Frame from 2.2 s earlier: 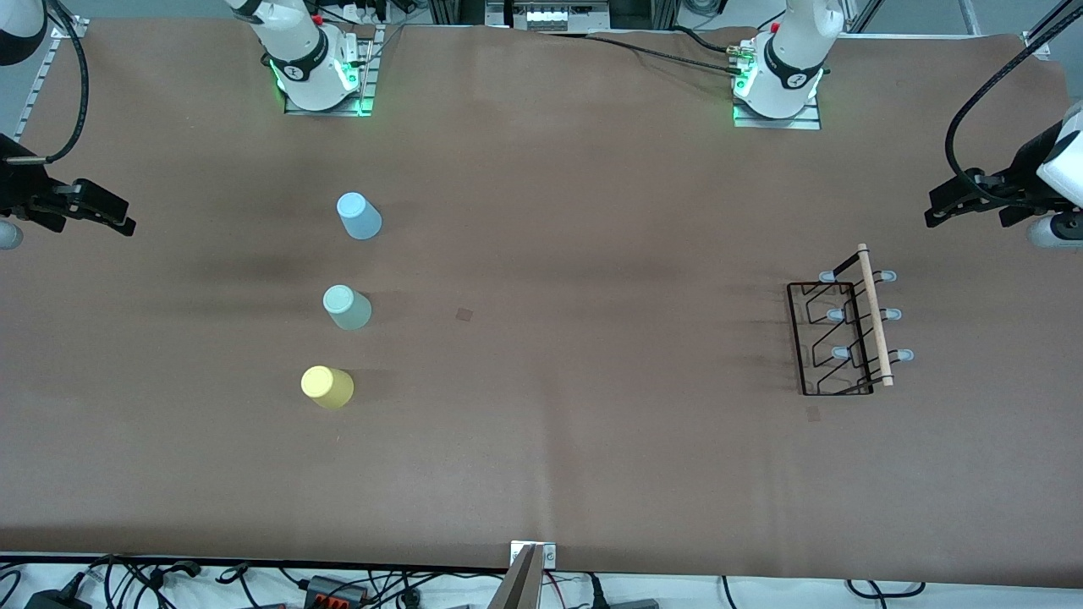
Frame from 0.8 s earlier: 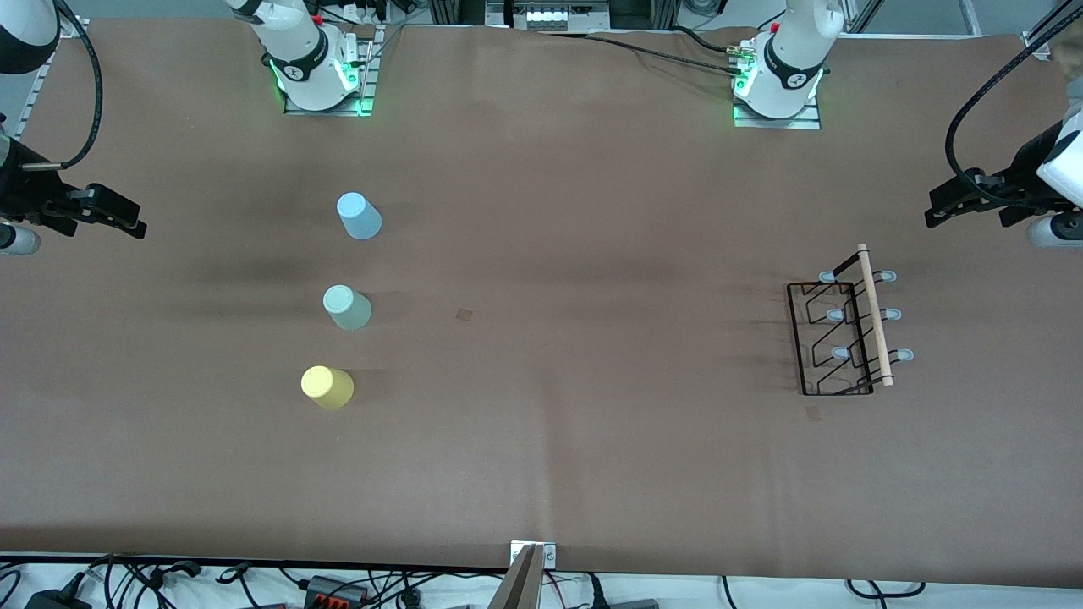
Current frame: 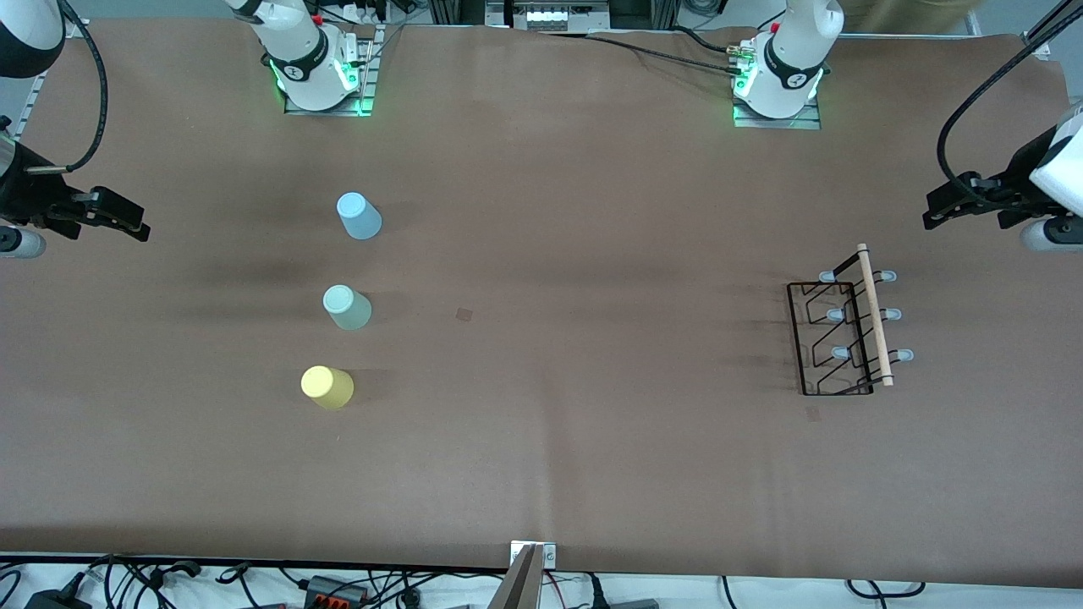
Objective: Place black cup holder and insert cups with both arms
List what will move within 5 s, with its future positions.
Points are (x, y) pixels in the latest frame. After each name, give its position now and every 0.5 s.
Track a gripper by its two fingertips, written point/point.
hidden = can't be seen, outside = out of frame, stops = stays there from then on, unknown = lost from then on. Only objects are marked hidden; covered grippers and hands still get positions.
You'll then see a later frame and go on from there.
black wire cup holder with wooden handle: (843, 328) (843, 328) (843, 328) (843, 328) (841, 328) (831, 328) (740, 322) (644, 315) (565, 307) (541, 301) (541, 301)
robot's left gripper: (928, 223)/(997, 223) (910, 253)/(976, 253) (856, 333)/(910, 332) (850, 329)/(897, 328) (853, 324)/(877, 323) (858, 324)/(866, 324) (778, 321)/(787, 321) (627, 306)/(636, 306) (546, 291)/(554, 290) (532, 294)/(544, 293) (642, 310)/(695, 299)
robot's right gripper: (80, 234)/(144, 236) (87, 237)/(150, 239) (131, 260)/(189, 260) (251, 292)/(304, 291) (299, 302)/(348, 303) (304, 299)/(350, 305) (312, 296)/(356, 305) (315, 294)/(358, 302) (323, 299)/(353, 305) (302, 303)/(335, 309) (312, 303)/(346, 308)

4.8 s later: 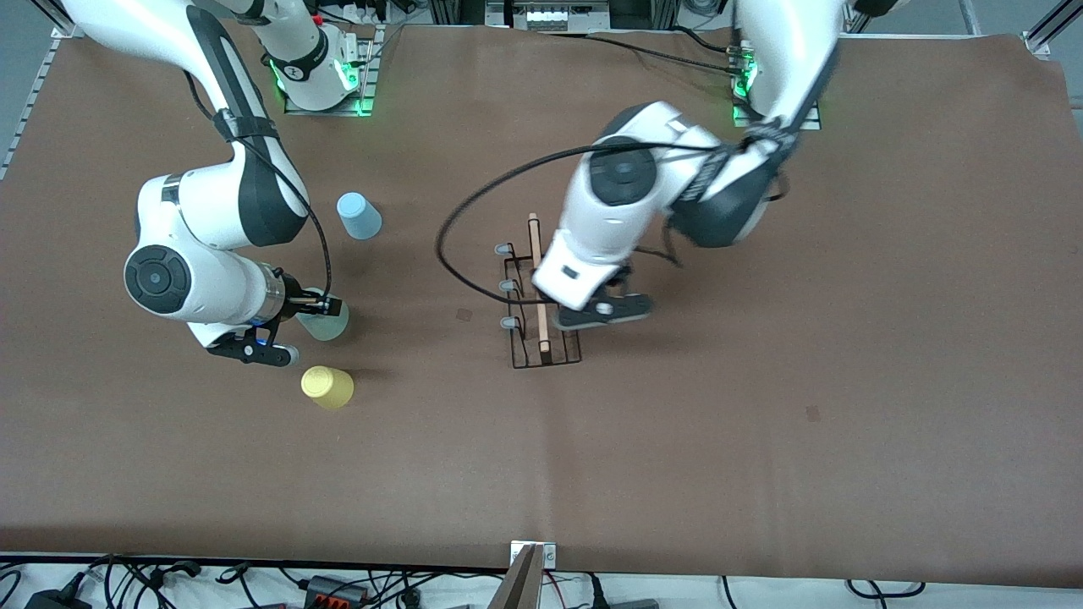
pale green cup: (323, 316) (399, 301) (462, 263) (485, 257) (501, 255) stops
yellow cup: (327, 386) (327, 386) (327, 386) (327, 386) (327, 386) (327, 386) (327, 386) (327, 386) (327, 386) (327, 386) (350, 377)
robot's left gripper: (555, 296)/(587, 291) (747, 312)/(809, 299) (885, 276)/(952, 262) (899, 281)/(968, 275) (894, 259)/(963, 254) (888, 255)/(953, 249) (893, 256)/(957, 250) (897, 258)/(960, 250) (900, 261)/(963, 253) stops
robot's right gripper: (298, 301)/(332, 307) (371, 289)/(406, 292) (439, 246)/(474, 247) (463, 231)/(498, 232) (476, 233)/(510, 234) (481, 235)/(522, 236) (427, 264)/(479, 278) (284, 354)/(331, 374) (271, 387)/(318, 399) (284, 386)/(332, 393) (306, 382)/(343, 388)

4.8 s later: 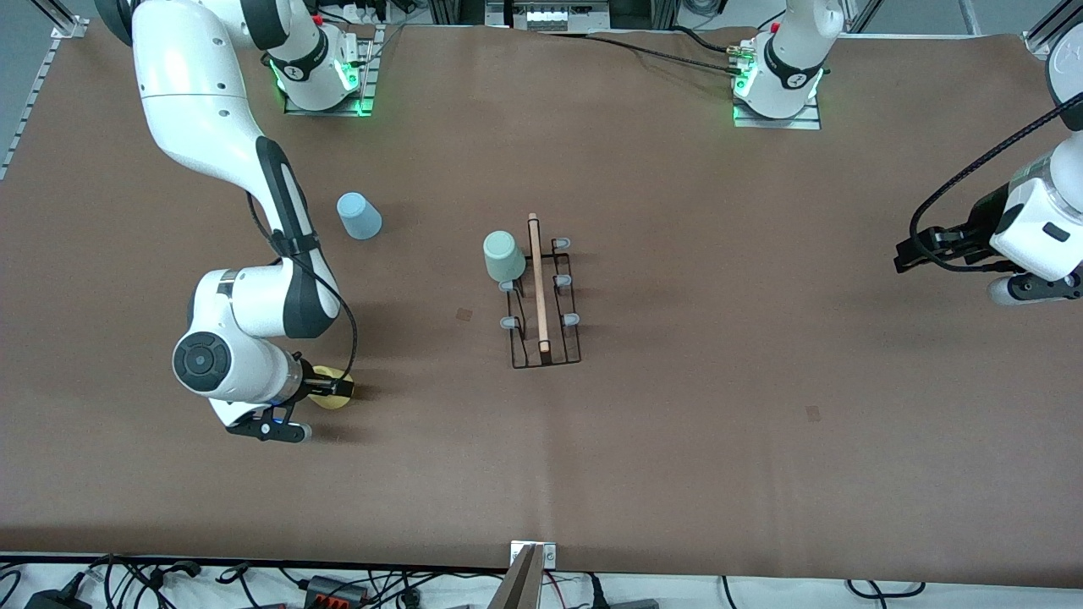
yellow cup: (327, 386) (376, 368) (426, 349) (473, 334) (500, 329) (511, 327) stops
robot's left gripper: (899, 266)/(963, 259) (901, 266)/(965, 259) (909, 268)/(973, 260) (909, 272)/(973, 265) (913, 260)/(976, 252) (917, 264)/(978, 255) (941, 246)/(1005, 235) (958, 234)/(1024, 224) (954, 232)/(1019, 222) (951, 228)/(1016, 220) (944, 226)/(1011, 219)
robot's right gripper: (297, 383)/(342, 389) (307, 382)/(340, 386) (374, 351)/(412, 350) (448, 326)/(485, 324) (481, 320)/(517, 318) (485, 319)/(520, 317) (468, 318)/(520, 318) (314, 336)/(372, 344) (201, 337)/(260, 347) (74, 305)/(135, 316) (46, 284)/(111, 293)

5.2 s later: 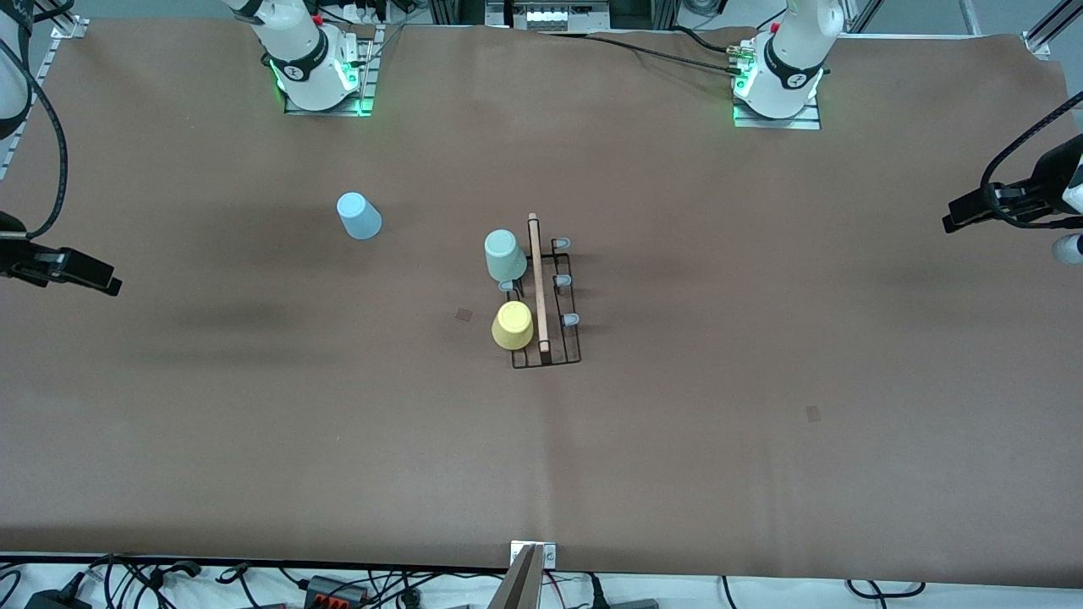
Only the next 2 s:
robot's right gripper: (51, 279)/(116, 287) (69, 237)/(132, 242) stops

